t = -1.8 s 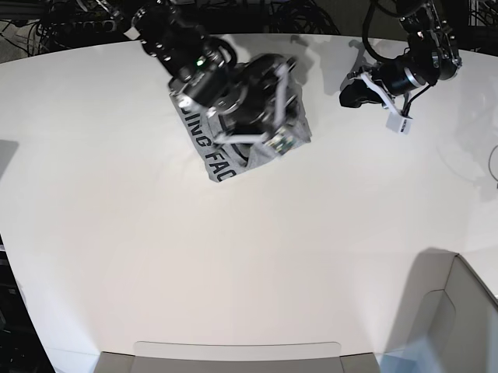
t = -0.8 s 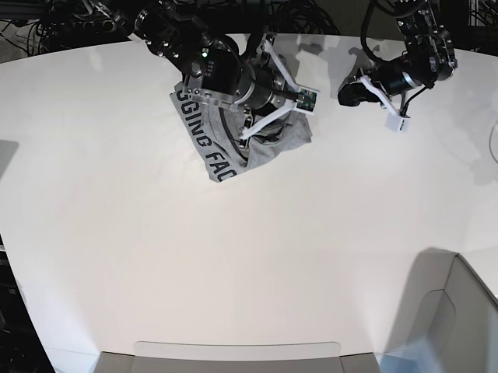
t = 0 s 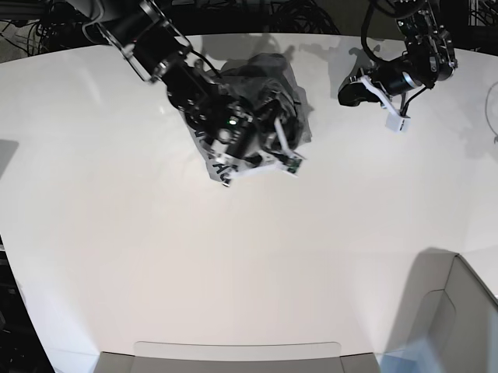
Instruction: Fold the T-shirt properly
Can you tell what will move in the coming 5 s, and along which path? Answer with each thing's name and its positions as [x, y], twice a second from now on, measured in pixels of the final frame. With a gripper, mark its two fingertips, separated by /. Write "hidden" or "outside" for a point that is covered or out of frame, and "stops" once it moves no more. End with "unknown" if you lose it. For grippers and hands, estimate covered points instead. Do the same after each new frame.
grey printed T-shirt: [243, 116] [245, 115] [248, 115] [248, 114] [249, 113] [249, 112] [249, 112] [255, 118] [270, 142] [275, 142] [288, 141]
robot's left gripper: [337, 98]/[336, 98] [337, 97]/[336, 97] [336, 98]/[335, 98] [335, 99]/[335, 99] [331, 103]/[331, 103] [307, 109]/[306, 109] [267, 82]/[267, 82] [295, 94]/[294, 94] [315, 173]/[314, 173] [277, 99]/[277, 98] [336, 138]/[336, 137]
robot's right gripper: [260, 144]/[260, 144] [293, 152]/[293, 152] [294, 140]/[294, 140] [255, 97]/[255, 97] [262, 167]/[262, 167] [149, 177]/[149, 177] [157, 143]/[157, 143] [187, 117]/[187, 117] [176, 134]/[176, 134] [162, 167]/[162, 167] [218, 118]/[218, 118]

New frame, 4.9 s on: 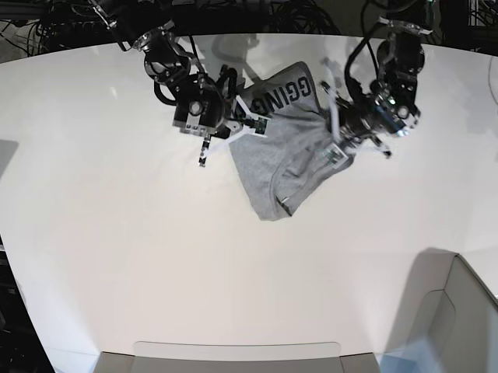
grey printed T-shirt: [288, 141] [288, 145] [289, 148] [289, 152] [294, 171] [317, 183] [351, 191] [380, 196] [396, 192] stops
robot's left gripper: [327, 122]/[327, 121] [318, 156]/[317, 156] [247, 85]/[247, 84] [298, 98]/[298, 98] [322, 139]/[322, 139] [260, 162]/[259, 161] [307, 170]/[306, 170] [364, 185]/[364, 184] [392, 206]/[391, 205] [400, 109]/[399, 109] [423, 59]/[423, 59]
robot's right gripper: [218, 123]/[218, 123] [168, 151]/[168, 151] [119, 152]/[119, 152] [121, 152]/[120, 152] [121, 148]/[120, 148] [121, 137]/[121, 137] [119, 134]/[119, 134] [120, 135]/[120, 135] [134, 160]/[134, 160] [157, 96]/[157, 96] [185, 35]/[185, 35]

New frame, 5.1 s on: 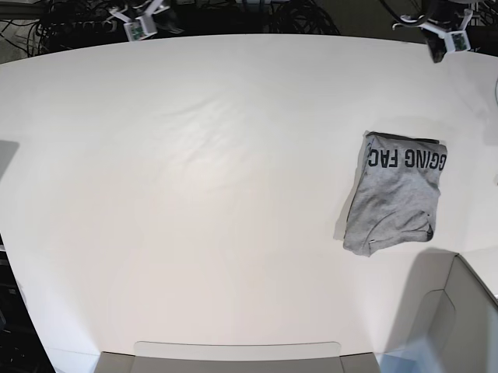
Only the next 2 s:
robot's left gripper: [427, 49]/[426, 49] outside outside outside outside
robot's right gripper: [169, 30]/[169, 30] outside outside outside [103, 9]/[103, 9]

